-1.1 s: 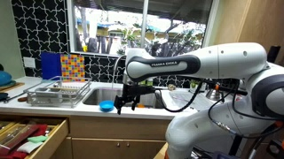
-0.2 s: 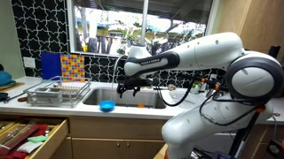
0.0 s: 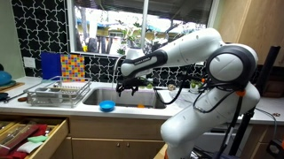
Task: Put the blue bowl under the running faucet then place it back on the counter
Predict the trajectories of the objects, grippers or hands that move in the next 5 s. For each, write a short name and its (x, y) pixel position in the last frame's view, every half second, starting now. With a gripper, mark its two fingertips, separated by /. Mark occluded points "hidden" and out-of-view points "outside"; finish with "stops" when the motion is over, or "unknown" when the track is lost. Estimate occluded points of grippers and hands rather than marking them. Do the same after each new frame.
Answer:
blue bowl: (106, 106) (106, 106) (107, 106) (108, 105) (114, 101) (117, 96) (115, 93) (113, 91) stops
gripper: (132, 95)/(120, 96) (127, 99)/(115, 100) (122, 104)/(113, 105) (118, 105)/(116, 106) (121, 100)/(121, 100) (125, 96)/(124, 96) (122, 93)/(122, 93) (118, 93)/(118, 93) stops

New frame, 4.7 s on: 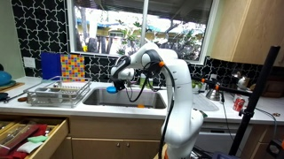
blue bowl: (111, 90) (111, 92) (110, 94) (109, 98) (108, 103) (109, 106) stops
gripper: (117, 92)/(117, 92) (117, 93)/(116, 92) (117, 95)/(116, 95) (116, 97)/(116, 97) (116, 100)/(115, 100) (116, 104)/(116, 104) (117, 103)/(114, 104) (121, 92)/(113, 92) (125, 84)/(115, 82) (133, 85)/(123, 84) (135, 83)/(125, 82)

